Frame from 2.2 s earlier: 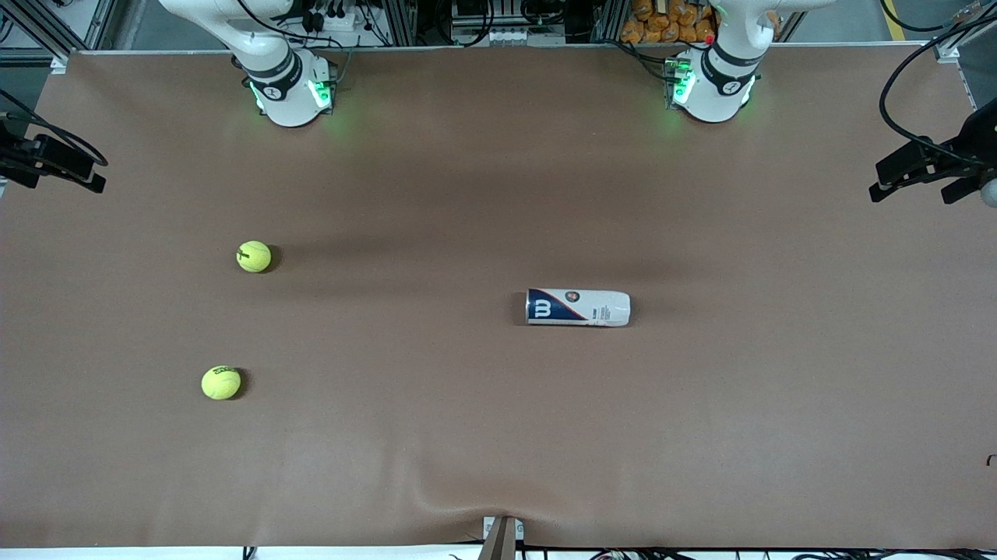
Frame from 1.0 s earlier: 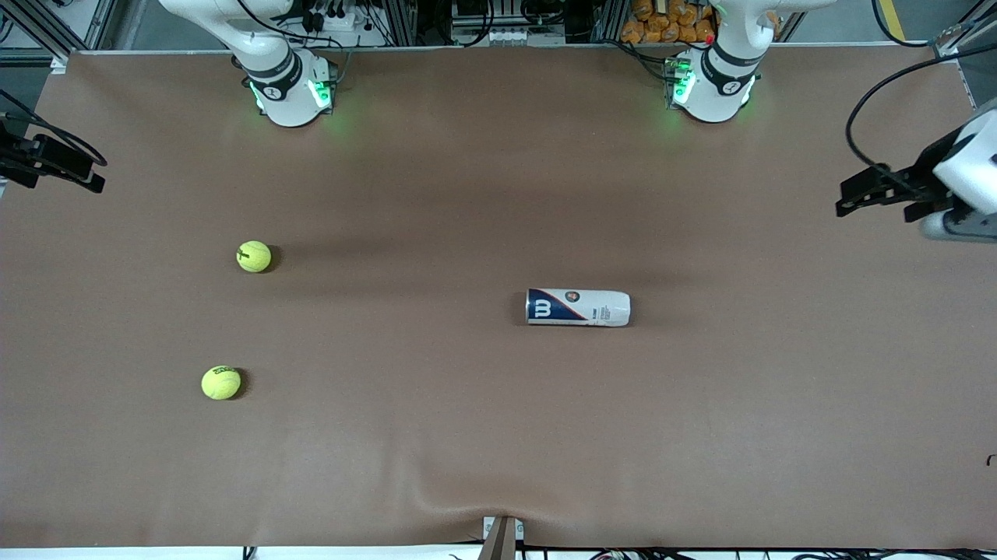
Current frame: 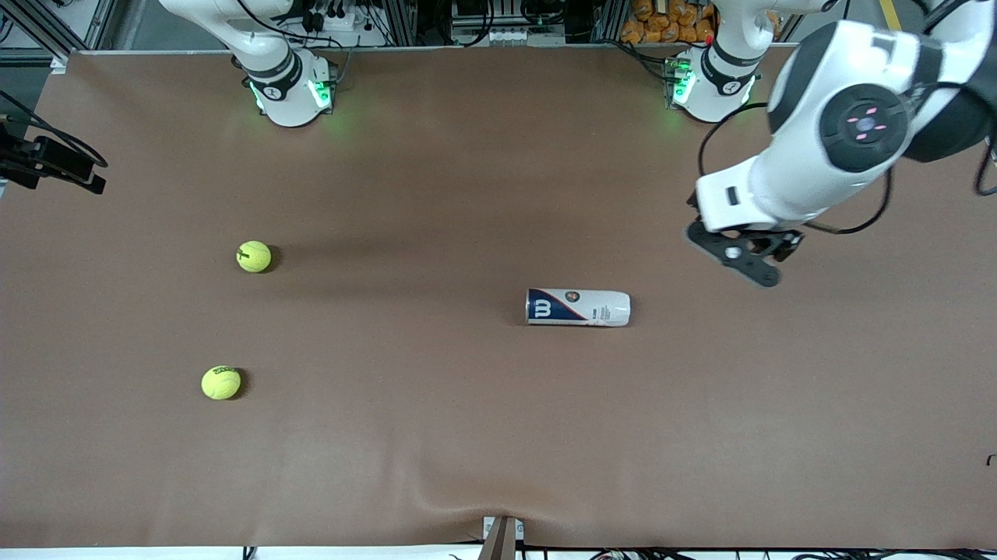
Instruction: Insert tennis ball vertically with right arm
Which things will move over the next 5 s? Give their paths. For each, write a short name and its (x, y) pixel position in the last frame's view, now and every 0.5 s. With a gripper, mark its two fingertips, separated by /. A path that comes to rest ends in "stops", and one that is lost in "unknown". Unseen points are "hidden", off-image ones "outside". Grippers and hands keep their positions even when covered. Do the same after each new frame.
white and blue tennis ball can: (578, 308) (578, 308) (578, 308) (578, 308) (578, 308) (578, 308) (578, 309) (578, 308) (573, 313) (568, 319) (553, 323)
robot's left gripper: (700, 218)/(750, 250) (659, 244)/(684, 290) (642, 268)/(654, 316) (605, 284)/(610, 328) (585, 289)/(589, 330) (579, 287)/(582, 327) (579, 292)/(581, 330) (578, 292)/(579, 330) (577, 299)/(577, 328) (575, 306)/(576, 336) (549, 309)/(554, 341)
robot's right gripper: (40, 183)/(101, 188) (42, 185)/(103, 189) (44, 186)/(104, 190) (47, 188)/(107, 193) (49, 190)/(109, 194) (50, 190)/(110, 194) (53, 191)/(112, 195) (88, 216)/(142, 220) (134, 244)/(183, 249) (167, 256)/(212, 261) (188, 270)/(229, 275)

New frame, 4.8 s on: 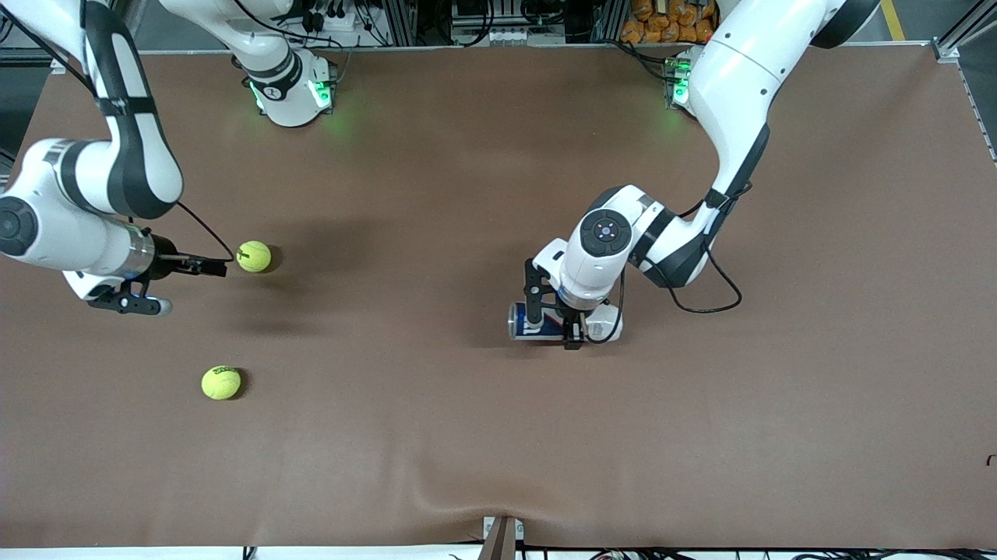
white and blue tennis ball can: (565, 322) (532, 323) (514, 334) (495, 332) (460, 318) (428, 292) (416, 279) (416, 274) stops
yellow tennis ball: (254, 257) (254, 257) (254, 257) (254, 257) (254, 257) (255, 254) (197, 259) (218, 272) (304, 274) (367, 267) (395, 259)
robot's left gripper: (564, 310)/(567, 341) (528, 309)/(534, 342) (513, 321)/(517, 355) (493, 319)/(496, 355) (458, 308)/(460, 342) (418, 282)/(420, 313) (405, 272)/(409, 302) (405, 265)/(408, 296) stops
robot's right gripper: (179, 265)/(222, 271) (202, 265)/(241, 271) (227, 255)/(263, 261) (231, 255)/(265, 260) (235, 255)/(269, 259) (247, 252)/(270, 255) (190, 262)/(217, 262) (199, 275)/(230, 277) (291, 275)/(323, 284) (355, 265)/(385, 279) (393, 253)/(422, 268)

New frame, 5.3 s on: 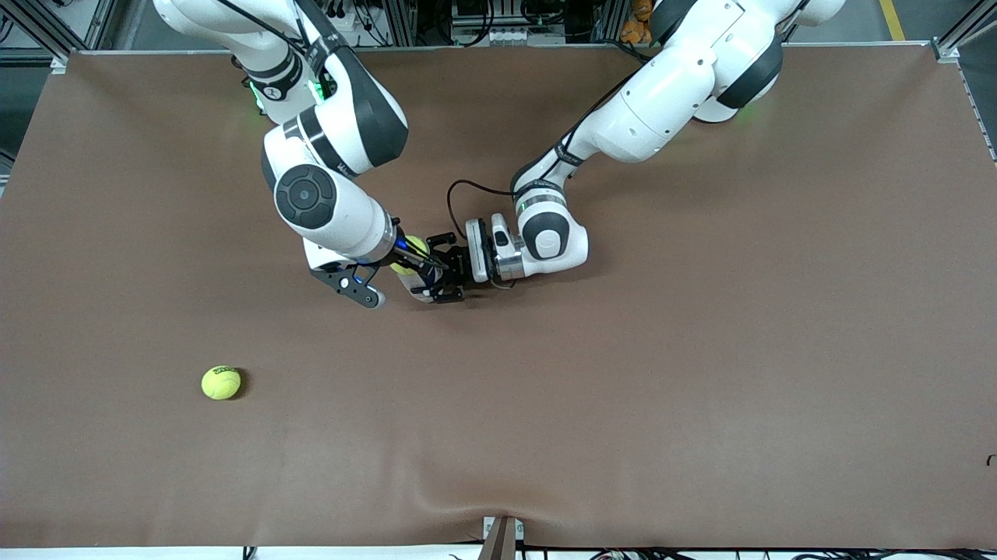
yellow tennis ball: (408, 255) (417, 271) stops
yellow tennis ball: (221, 383) (221, 383) (221, 383) (221, 383) (221, 383) (221, 383) (222, 383) (222, 384) (225, 380) (273, 324) (344, 266)
robot's right gripper: (394, 250)/(422, 265) (383, 245)/(423, 267) (308, 274)/(348, 297) (220, 317)/(264, 332) (180, 385)/(224, 380) (193, 392)/(236, 384) (197, 388)/(239, 381) (205, 388)/(235, 382) (211, 384)/(241, 381) (247, 323)/(282, 325) (332, 258)/(367, 267)

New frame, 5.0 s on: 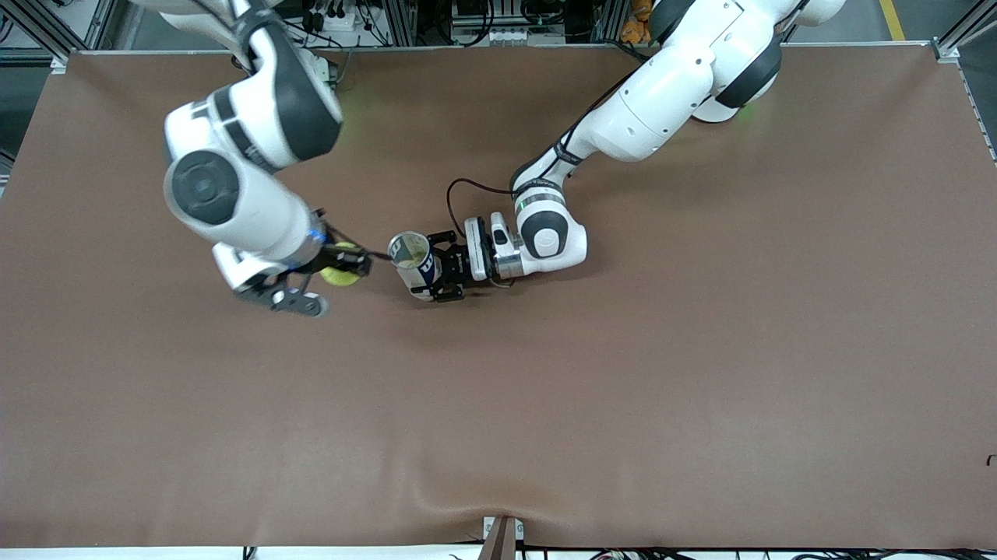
yellow tennis ball: (341, 266) (375, 259) (404, 253) (410, 252) (414, 254) stops
robot's left gripper: (407, 258)/(411, 291) (407, 258)/(411, 291) (407, 258)/(411, 291) (408, 257)/(411, 291) (408, 256)/(413, 292) (414, 256)/(419, 296) (432, 255)/(438, 294) (454, 250)/(462, 290) (484, 263)/(490, 305) (530, 277)/(532, 320) (587, 284)/(588, 330)
robot's right gripper: (326, 262)/(361, 270) (372, 249)/(404, 261) (388, 245)/(419, 257) (393, 239)/(431, 252) (367, 245)/(411, 263) (288, 258)/(336, 272) (193, 269)/(248, 272) (76, 239)/(135, 241) (42, 191)/(105, 191) (53, 184)/(113, 185) (44, 186)/(106, 188)

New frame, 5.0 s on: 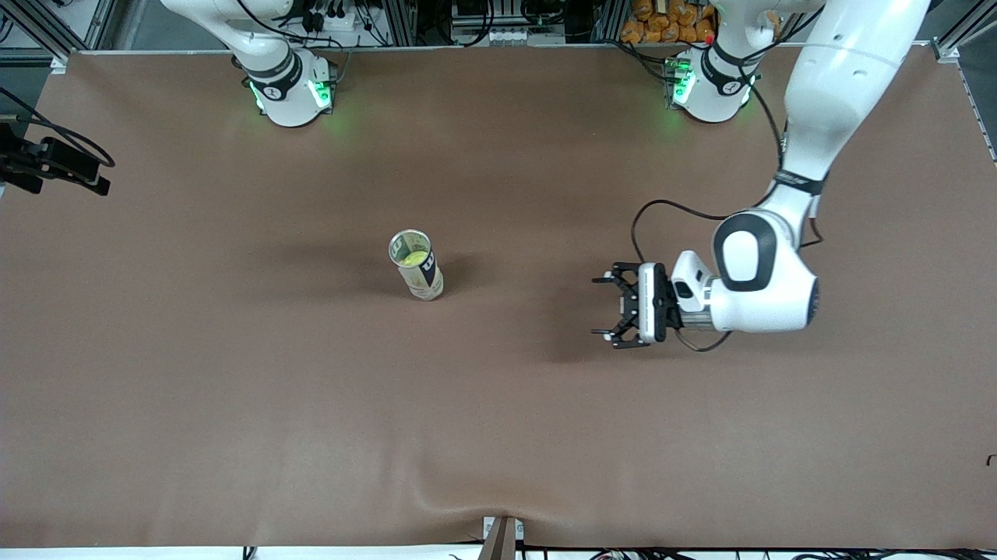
robot's left gripper: (592, 284)/(593, 330) (654, 276)/(661, 324) (727, 252)/(751, 299) (775, 222)/(821, 249) (811, 179)/(872, 189) (870, 157)/(935, 161) (866, 163)/(929, 164) (856, 187)/(917, 186) (859, 192)/(923, 190) stops

